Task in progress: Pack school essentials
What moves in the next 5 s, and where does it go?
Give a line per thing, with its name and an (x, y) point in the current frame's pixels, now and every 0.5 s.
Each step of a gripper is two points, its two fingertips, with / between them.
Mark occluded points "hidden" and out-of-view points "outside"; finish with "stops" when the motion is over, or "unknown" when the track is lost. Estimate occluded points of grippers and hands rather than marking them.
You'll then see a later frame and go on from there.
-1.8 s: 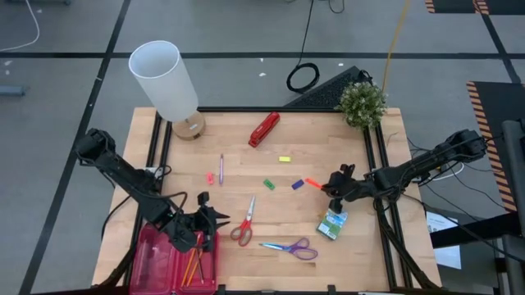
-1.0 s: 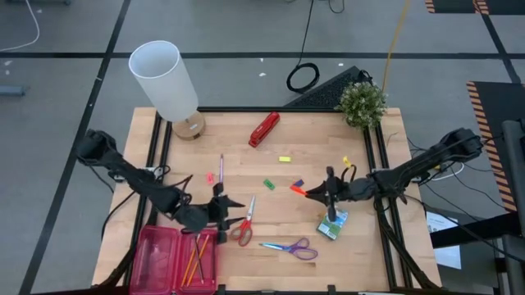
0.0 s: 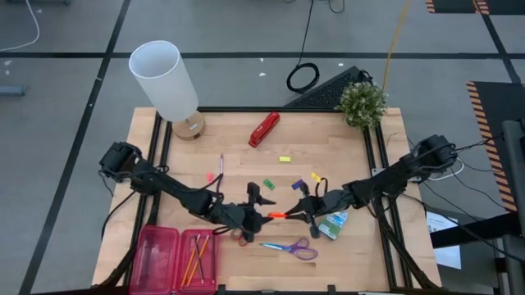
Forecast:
orange pen: (288, 216) (287, 218) (287, 219) (282, 221) (238, 235) (205, 245) (191, 243) (201, 247) (211, 254) stops
robot's left gripper: (276, 203)/(274, 218) (275, 212)/(274, 219) (276, 216)/(275, 220) (271, 219)/(269, 223) (231, 232)/(230, 236) (197, 246)/(197, 250) (194, 240)/(194, 244) (197, 246)/(198, 256) (203, 248)/(205, 259) (216, 236)/(218, 247) (223, 228)/(226, 239)
robot's right gripper: (285, 217)/(285, 216) (285, 218)/(284, 217) (285, 218)/(284, 217) (286, 221)/(284, 210) (296, 216)/(295, 202) (296, 213)/(294, 199) (295, 212)/(294, 198) (295, 211)/(293, 197) (293, 209)/(292, 195) (297, 239)/(295, 225) (304, 255)/(301, 241)

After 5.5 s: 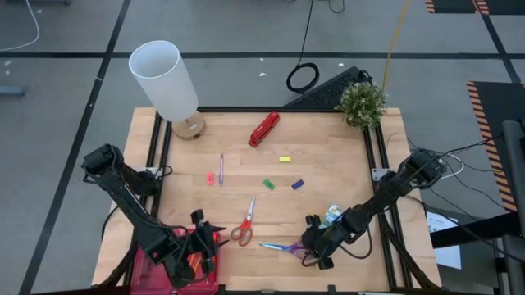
purple scissors: (292, 248) (291, 247) (286, 235) (278, 218) (277, 213) (277, 213) (270, 217) (264, 220) stops
robot's left gripper: (227, 229)/(230, 240) (233, 222)/(235, 233) (248, 229)/(248, 241) (263, 215)/(264, 234) (260, 208)/(262, 219) (259, 216)/(259, 218) (257, 217)/(258, 222) (253, 216)/(255, 223) (255, 217)/(257, 227) (257, 211)/(261, 224) (259, 217)/(260, 221)
robot's right gripper: (305, 253)/(303, 245) (301, 246)/(300, 243) (297, 240)/(296, 237) (293, 217)/(292, 214) (290, 211)/(289, 208) (289, 210)/(288, 207) (286, 210)/(286, 207) (286, 210)/(286, 210) (282, 225)/(280, 218) (280, 223)/(278, 213) (285, 221)/(283, 211)

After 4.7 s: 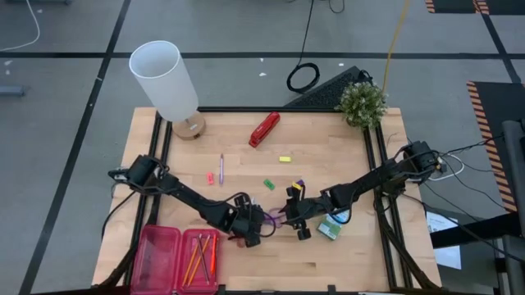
purple scissors: (262, 220) (261, 219) (246, 222) (218, 238) (201, 253) (195, 252) (194, 254) (195, 255) (197, 256) stops
robot's left gripper: (258, 212)/(261, 223) (259, 217)/(260, 220) (244, 217)/(245, 221) (214, 239)/(216, 242) (198, 262)/(201, 263) (190, 257)/(194, 258) (188, 248)/(195, 249) (191, 258)/(199, 262) (185, 273)/(186, 275) (196, 266)/(197, 267) (206, 258)/(207, 259)
robot's right gripper: (280, 223)/(278, 213) (290, 218)/(288, 209) (298, 215)/(297, 206) (293, 217)/(291, 207) (296, 226)/(294, 216) (295, 226)/(292, 217) (297, 226)/(294, 216) (293, 227)/(290, 218) stops

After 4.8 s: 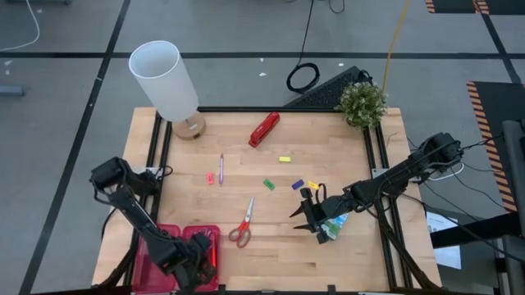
red scissors: (244, 225) (244, 225) (244, 225) (244, 226) (244, 226) (246, 225) (253, 225) (256, 225) stops
robot's left gripper: (204, 261)/(205, 261) (220, 236)/(221, 237) (228, 223)/(228, 224) (225, 225)/(225, 226) (226, 224)/(227, 226) (226, 224)/(227, 226) (229, 226)/(229, 227) (246, 232)/(249, 242) (251, 235)/(252, 244) (251, 235)/(252, 242) (249, 233)/(249, 236)
robot's right gripper: (293, 228)/(290, 218) (278, 229)/(275, 219) (256, 241)/(251, 233) (250, 218)/(245, 211) (251, 224)/(244, 218) (254, 222)/(252, 220) (260, 224)/(258, 221) (265, 224)/(263, 221) stops

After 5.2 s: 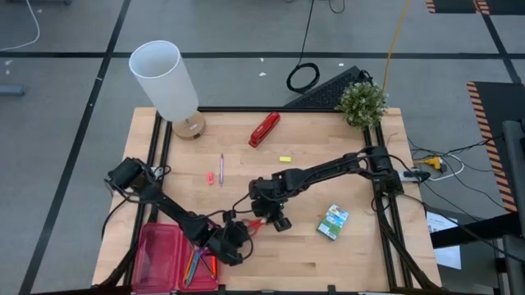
red scissors: (257, 224) (224, 237) (192, 250) (193, 255) (194, 259) stops
robot's left gripper: (248, 236)/(248, 237) (216, 242)/(215, 243) (174, 237)/(173, 238) (179, 233)/(177, 233) (187, 233)/(184, 233) (197, 230)/(189, 232) (216, 220)/(214, 224) (228, 212)/(228, 213) (227, 190)/(227, 192) (230, 193)/(230, 195) (234, 196)/(235, 197)
robot's right gripper: (268, 225)/(265, 220) (284, 229)/(278, 213) (293, 222)/(292, 207) (291, 214)/(291, 199) (288, 211)/(289, 196) (286, 208)/(289, 193) (280, 201)/(284, 187) (274, 195)/(278, 184) (266, 191)/(272, 179) (269, 186)/(272, 180) (268, 187)/(269, 184)

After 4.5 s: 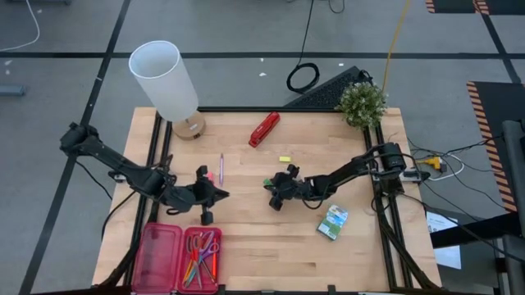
green eraser: (269, 184) (267, 192) (264, 200) (264, 212) (261, 216) (256, 220) (244, 231) (229, 244) hidden hidden hidden
robot's left gripper: (230, 193)/(230, 195) (234, 196)/(235, 197) (246, 198)/(246, 207) (256, 210)/(255, 223) (261, 212)/(260, 219) (261, 218)/(261, 219) (248, 229)/(248, 230) (229, 243)/(229, 244) (208, 263)/(208, 264) (204, 264)/(204, 265) (206, 258)/(206, 260)
robot's right gripper: (269, 186)/(272, 180) (268, 187)/(269, 184) (264, 201)/(264, 198) (264, 213)/(263, 210) (262, 216)/(261, 213) (262, 216)/(261, 212) (266, 223)/(264, 209) (276, 223)/(274, 209) (276, 222)/(274, 209) (278, 225)/(276, 212) (280, 230)/(277, 216)

